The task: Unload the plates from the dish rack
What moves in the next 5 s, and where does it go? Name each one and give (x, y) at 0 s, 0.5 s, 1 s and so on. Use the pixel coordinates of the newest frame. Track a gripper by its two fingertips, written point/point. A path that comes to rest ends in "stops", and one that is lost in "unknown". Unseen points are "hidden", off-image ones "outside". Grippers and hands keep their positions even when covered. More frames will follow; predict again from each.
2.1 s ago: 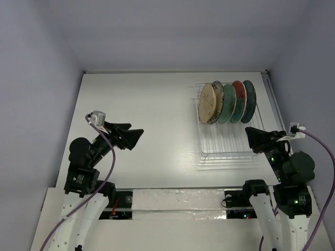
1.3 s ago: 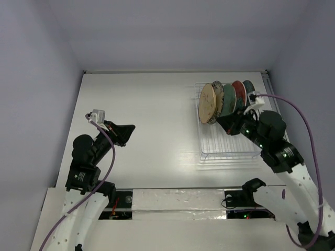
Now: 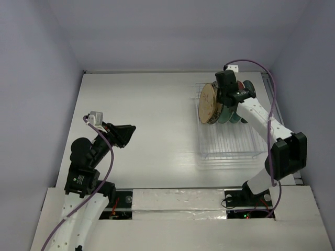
blue-and-white floral plate: (215, 102) (217, 100) (224, 78) (173, 97) (141, 123) (142, 125) stops
tan plate with bird pattern: (207, 104) (207, 104) (207, 104) (207, 104) (207, 104) (207, 104) (207, 104) (207, 104) (207, 104) (208, 98) (182, 107)
left gripper: (131, 125)/(136, 128) (131, 125)/(136, 128) (129, 125)/(138, 128) (126, 125)/(133, 127) stops
right gripper: (217, 101)/(222, 103) (219, 99)/(223, 100) (230, 87)/(234, 89) (185, 96)/(187, 100) (151, 118)/(153, 122) (151, 124)/(155, 126) (163, 121)/(169, 123) (198, 105)/(203, 107) (203, 110)/(209, 111) (206, 102)/(210, 103) (185, 109)/(188, 110)

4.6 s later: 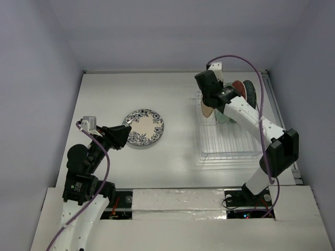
tan plate with bird pattern: (209, 97) (178, 108) (147, 120) (141, 125) stops
red plate with teal flower: (237, 102) (237, 102) (237, 102) (237, 102) (237, 102) (237, 102) (237, 102) (237, 102) (238, 100) (235, 84) (193, 89)
left gripper: (125, 125)/(131, 127) (124, 125)/(131, 127) (124, 125)/(131, 127) (124, 125)/(131, 127) (116, 125)/(124, 126) (96, 126)/(109, 123) (86, 128)/(103, 122) (87, 128)/(105, 123) (89, 128)/(107, 123) stops
right gripper: (206, 101)/(210, 102) (182, 110)/(185, 112) (158, 119)/(160, 121) (150, 124)/(156, 126) (152, 122)/(161, 126) (175, 116)/(179, 121) (240, 111)/(245, 114) (235, 105)/(240, 107) (238, 104)/(241, 105) (241, 93)/(244, 97) (205, 96)/(208, 101)

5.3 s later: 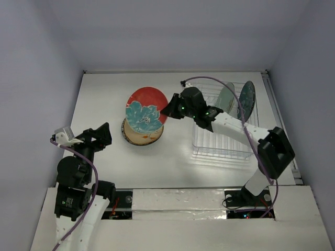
red plate with teal flower: (147, 110) (141, 120) (141, 124) (143, 126) stops
dark teal plate: (247, 102) (247, 102) (247, 102) (247, 102) (247, 102) (247, 102) (247, 102) (247, 102) (248, 101) (258, 81) (184, 87)
right gripper: (160, 111)/(162, 113) (153, 121)/(156, 123) (151, 124)/(159, 128) (148, 130)/(155, 134) (164, 126)/(168, 131) (196, 109)/(200, 116) (229, 103)/(236, 108) (239, 103)/(245, 106) (242, 102)/(245, 103) (256, 97)/(259, 99) (196, 94)/(199, 98)

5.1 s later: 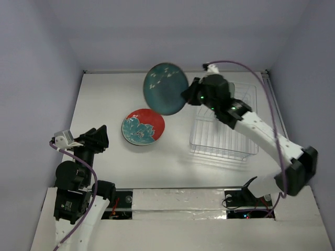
dark teal plate: (166, 89) (140, 115) (143, 123) stops
light green plate: (225, 101) (225, 101) (225, 101) (225, 101) (225, 101) (225, 101) (225, 101) (225, 101) (207, 94) (189, 86) (151, 113)
right gripper: (181, 94)/(184, 98) (154, 117)/(157, 119) (154, 124)/(159, 126) (153, 127)/(161, 130) (173, 122)/(180, 125) (221, 101)/(229, 105) (226, 103)/(231, 104) (225, 100)/(229, 102) (213, 92)/(216, 95) (199, 84)/(202, 89) (160, 107)/(163, 110)

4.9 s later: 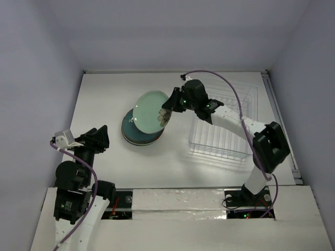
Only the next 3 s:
light green plate: (152, 112) (144, 117) (144, 122) stops
left gripper: (95, 128)/(106, 125) (95, 128)/(106, 125) (95, 128)/(106, 125) (95, 128)/(106, 125) (94, 129)/(108, 125) (93, 128)/(112, 124) (94, 128)/(113, 124)
right gripper: (162, 106)/(164, 109) (154, 112)/(157, 115) (150, 118)/(159, 120) (148, 123)/(153, 125) (161, 119)/(169, 118) (218, 103)/(222, 119) (241, 130)/(249, 138)

